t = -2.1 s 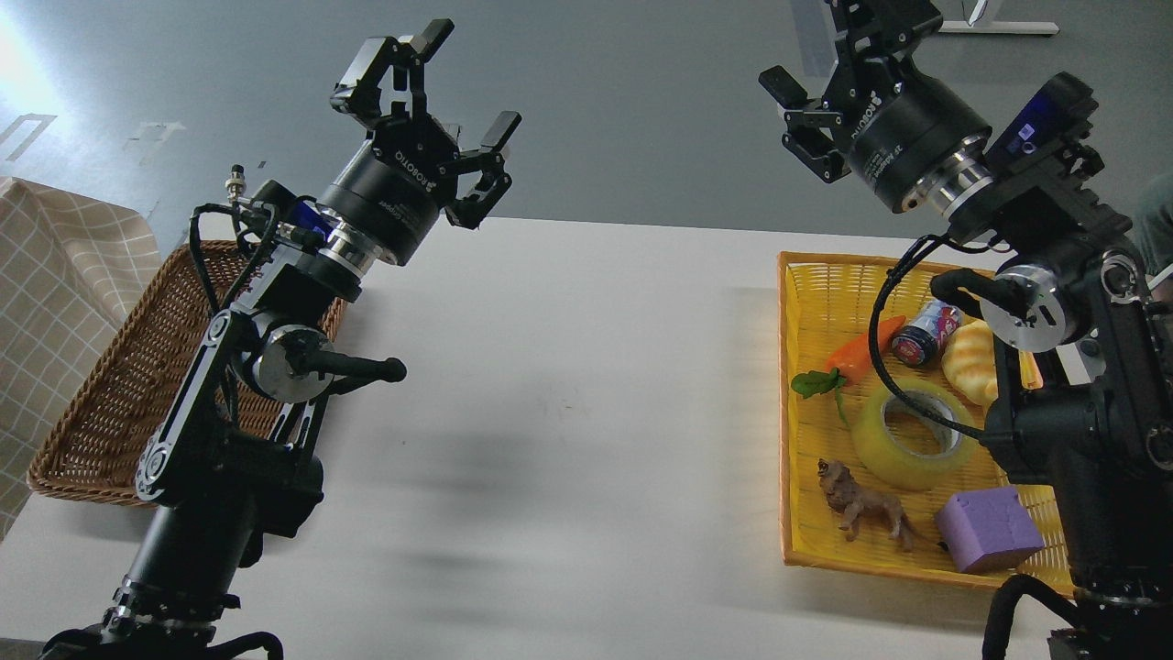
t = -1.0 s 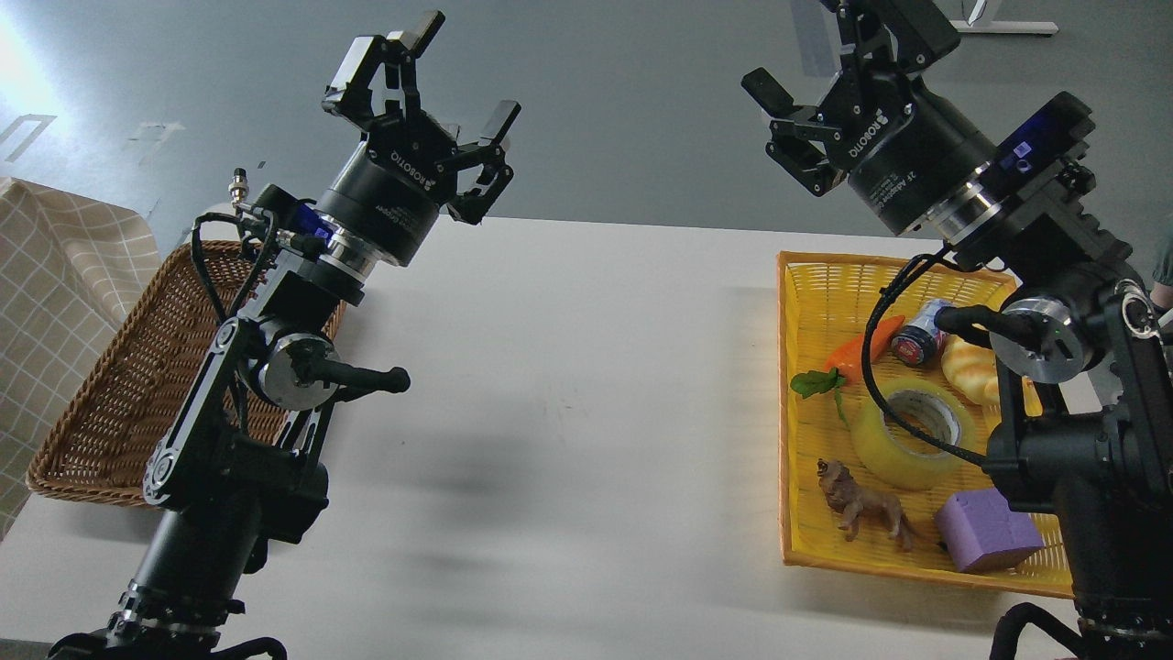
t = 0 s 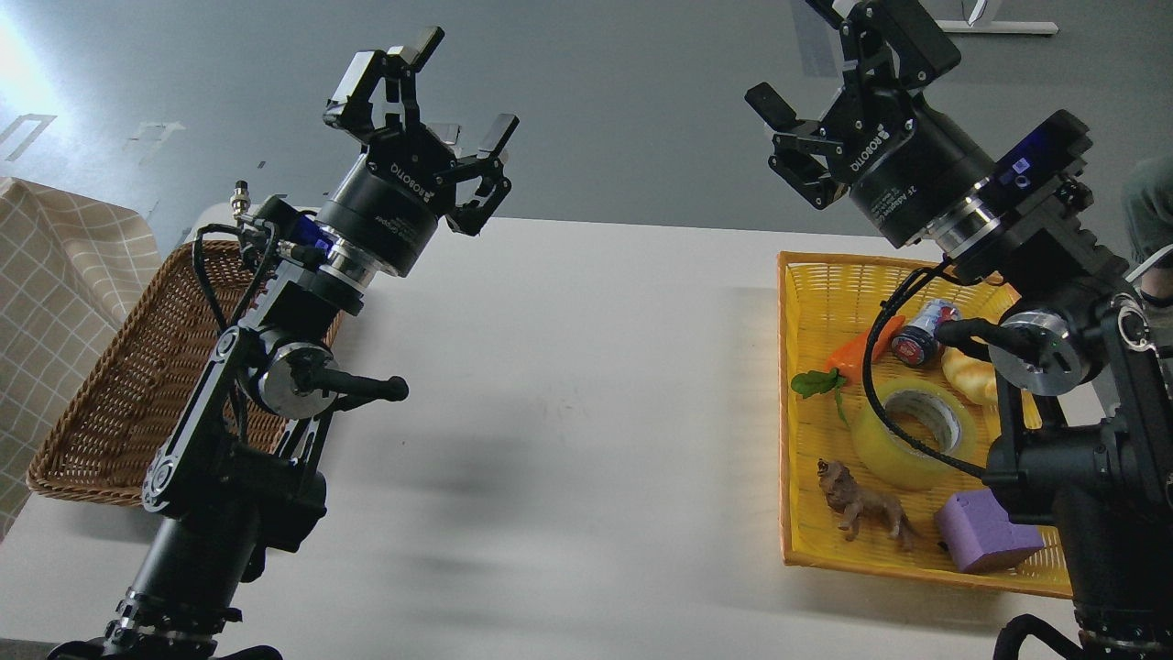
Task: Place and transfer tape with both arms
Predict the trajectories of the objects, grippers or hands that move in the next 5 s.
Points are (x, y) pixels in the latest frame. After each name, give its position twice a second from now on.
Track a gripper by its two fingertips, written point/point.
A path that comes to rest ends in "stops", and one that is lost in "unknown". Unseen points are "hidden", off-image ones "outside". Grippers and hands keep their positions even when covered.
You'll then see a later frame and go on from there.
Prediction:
robot's left gripper: (433, 32)/(504, 112) (434, 33)/(505, 113) (437, 33)/(508, 112) (439, 33)/(511, 112) (442, 38)/(513, 117) (440, 49)/(511, 126) (438, 68)/(506, 143) (440, 73)/(507, 147) stops
robot's right gripper: outside/(757, 81) outside/(756, 83) outside/(756, 85) outside/(761, 87) outside/(760, 81) (851, 26)/(820, 116) (956, 87)/(954, 160) (1030, 135)/(1036, 195) outside outside (1072, 238)/(1157, 247)

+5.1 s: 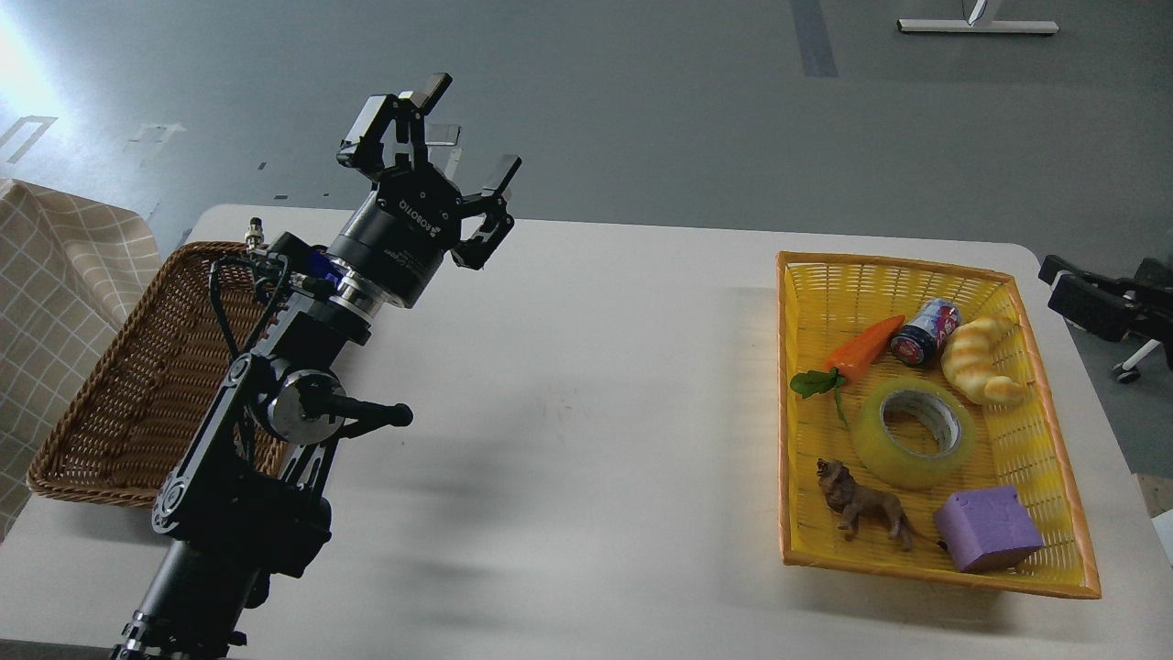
yellow tape roll: (915, 433) (915, 433) (915, 433) (915, 433) (915, 433) (915, 433) (915, 433) (915, 432) (915, 428) (925, 389) (882, 314)
robot's left gripper: (442, 78)/(508, 152) (439, 107)/(503, 178) (436, 108)/(500, 179) (435, 78)/(504, 151) (430, 70)/(500, 143) stops
robot's right gripper: (1048, 261)/(1135, 265) (987, 339)/(1065, 344) (954, 385)/(1025, 393) (956, 398)/(1024, 407) (939, 389)/(1005, 398) (938, 401)/(1001, 409) (937, 413)/(983, 419) (939, 421)/(974, 425) (952, 425)/(952, 425) (962, 401)/(962, 401) (975, 236)/(975, 236)

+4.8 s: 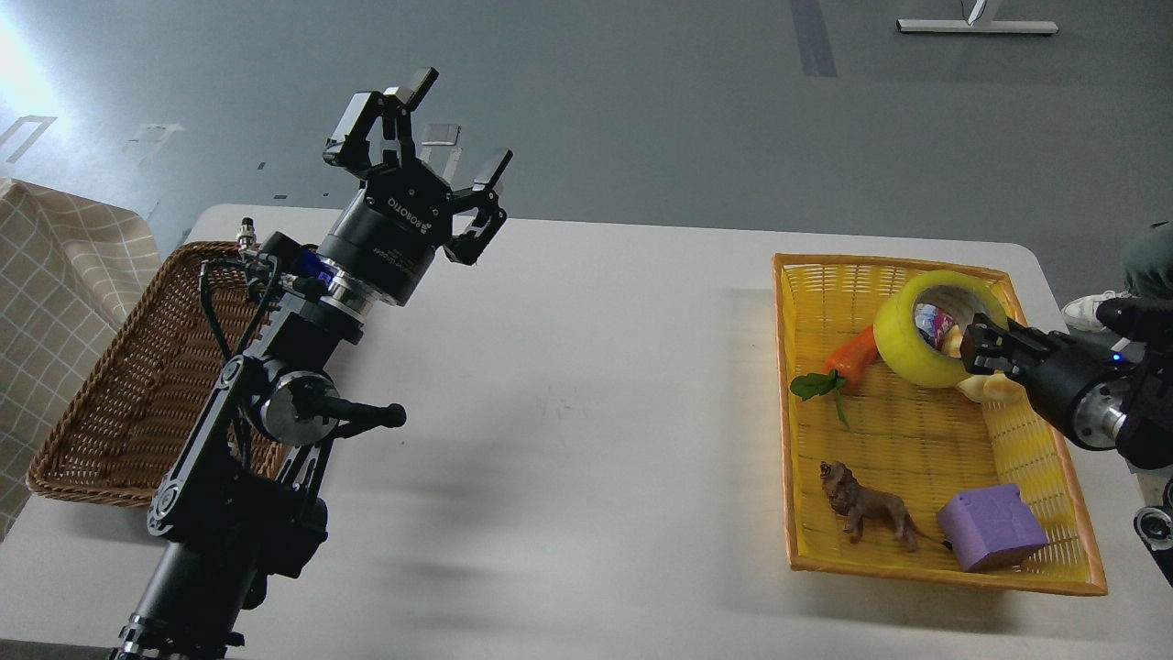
yellow tape roll: (940, 328) (753, 281) (591, 271) (601, 362) (607, 392) (614, 389) (621, 387) stops
robot's left gripper: (428, 72)/(498, 145) (427, 70)/(498, 143) (416, 65)/(488, 139) (404, 71)/(477, 143) (380, 78)/(455, 149) (351, 76)/(428, 147) (325, 71)/(406, 140) (293, 43)/(383, 112) (304, 17)/(400, 86) (395, 22)/(477, 101) (548, 46)/(542, 107)
robot's right gripper: (980, 318)/(980, 318) (817, 147)/(817, 147) (625, 253)/(625, 253) (632, 348)/(632, 348) (639, 378)/(639, 378) (628, 371)/(685, 370) (624, 332)/(680, 349) (706, 107)/(719, 173) outside/(797, 40) outside outside

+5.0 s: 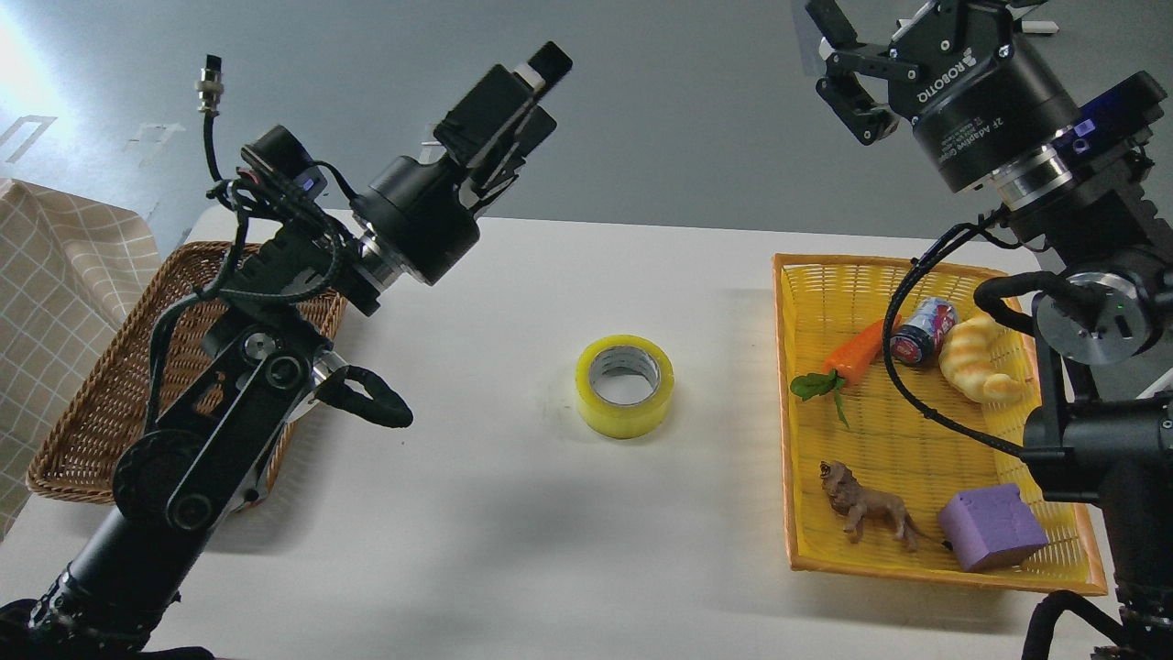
yellow tape roll: (625, 385) (625, 385) (625, 385) (625, 385) (625, 385) (610, 377) (615, 370) (600, 310) (447, 206) (258, 237) (177, 305)
robot's left gripper: (535, 36)/(535, 102) (671, 217)/(601, 201) (643, 325)/(576, 300) (636, 341)/(570, 318) (618, 365)/(560, 344) (588, 356)/(575, 351) (590, 347)/(590, 347) (584, 302)/(584, 302) (466, 177)/(466, 177) (204, 177)/(204, 177) (126, 283)/(126, 283)
robot's right gripper: outside outside outside outside outside outside/(861, 2) outside/(865, 36) outside/(873, 45) outside/(868, 54) outside/(864, 70) outside/(854, 94)

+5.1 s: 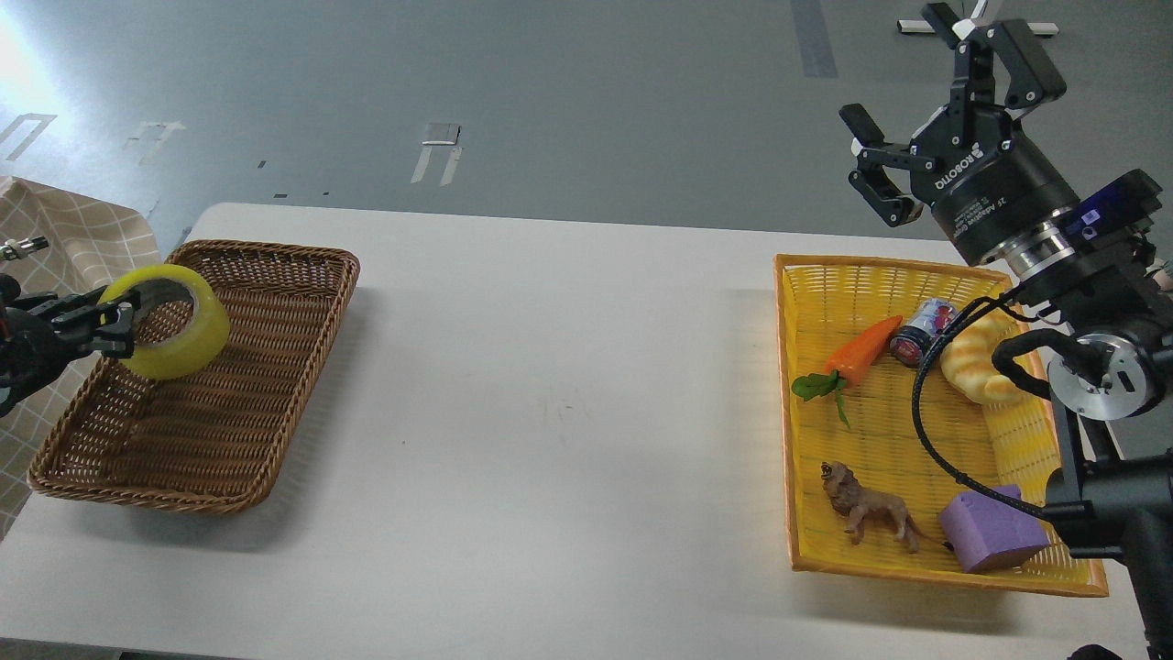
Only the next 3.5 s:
yellow tape roll: (165, 321) (207, 348) (225, 366) (244, 376) stops
robot's left gripper: (123, 296)/(123, 296) (169, 324)/(169, 324) (204, 345)/(172, 338) (198, 341)/(133, 327) (200, 140)/(161, 171) outside/(358, 61) outside/(572, 72) outside/(639, 74)
robot's right gripper: (934, 5)/(853, 99) (933, 13)/(853, 106) (931, 27)/(852, 117) (929, 37)/(851, 126) (927, 37)/(850, 127) (914, 28)/(847, 119) outside/(864, 69) outside/(823, 18)

